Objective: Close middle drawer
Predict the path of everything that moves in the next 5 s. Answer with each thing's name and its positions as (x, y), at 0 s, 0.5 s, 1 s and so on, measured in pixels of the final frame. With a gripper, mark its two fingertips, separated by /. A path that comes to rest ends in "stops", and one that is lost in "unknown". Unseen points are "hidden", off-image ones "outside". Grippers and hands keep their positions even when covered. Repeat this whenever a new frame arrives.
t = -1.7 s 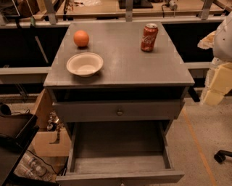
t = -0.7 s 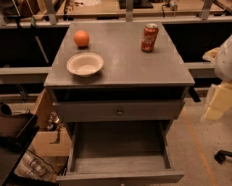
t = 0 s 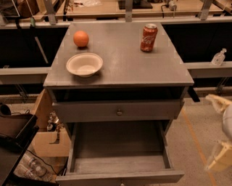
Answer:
robot gripper: (206, 97)/(207, 169) (205, 104)/(206, 175) (196, 116)/(198, 181) (182, 138)/(186, 185) (165, 178)/(174, 185) outside outside outside (154, 185)/(161, 185) (154, 180)/(157, 185) (153, 174)/(153, 185)

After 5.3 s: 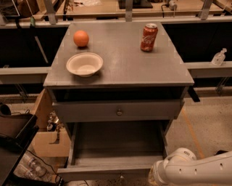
gray wooden drawer: (119, 150) (119, 145) (119, 141) (119, 140) (119, 137) (118, 136) (118, 136) (118, 133) stops
robot gripper: (152, 172)/(151, 182) (151, 168)/(150, 179) (149, 161)/(148, 171) (144, 153)/(143, 162) (140, 147)/(139, 155) (139, 145)/(138, 152) (138, 143)/(138, 150) (138, 141)/(137, 149) (136, 138)/(134, 145) (135, 140)/(134, 147) (143, 139)/(141, 147)

